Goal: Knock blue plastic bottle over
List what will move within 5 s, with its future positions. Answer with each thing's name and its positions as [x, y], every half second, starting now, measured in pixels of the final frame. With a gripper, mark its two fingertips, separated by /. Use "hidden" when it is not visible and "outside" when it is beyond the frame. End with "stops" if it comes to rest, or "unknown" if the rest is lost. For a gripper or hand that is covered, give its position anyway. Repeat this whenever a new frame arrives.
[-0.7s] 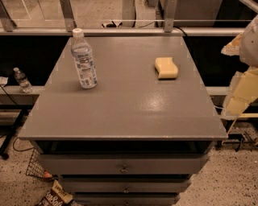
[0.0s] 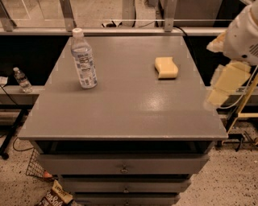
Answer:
robot gripper: [209, 106]/[208, 47] [174, 95]/[180, 46] [152, 89]/[161, 43] [136, 85]/[147, 39] [120, 81]/[133, 36] [106, 80]/[122, 37] [92, 78]/[112, 39] [83, 74]/[103, 39] [75, 74]/[96, 41] [70, 73]/[90, 44] [70, 67]/[81, 45]

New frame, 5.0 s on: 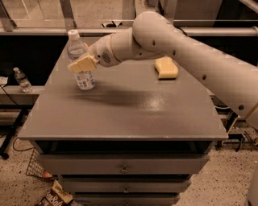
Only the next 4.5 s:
clear plastic bottle with blue label: [81, 62] [82, 57] [89, 51] [97, 48] [105, 51] [106, 69] [108, 77] [108, 81] stops
robot gripper: [70, 67]/[81, 45] [72, 63]/[82, 44] [80, 59]/[87, 42] [90, 58]/[94, 42] [100, 63]/[103, 46] [105, 82]/[105, 65] [109, 91]/[106, 73] [110, 95]/[106, 77] [110, 94]/[105, 76] [112, 96]/[105, 75]

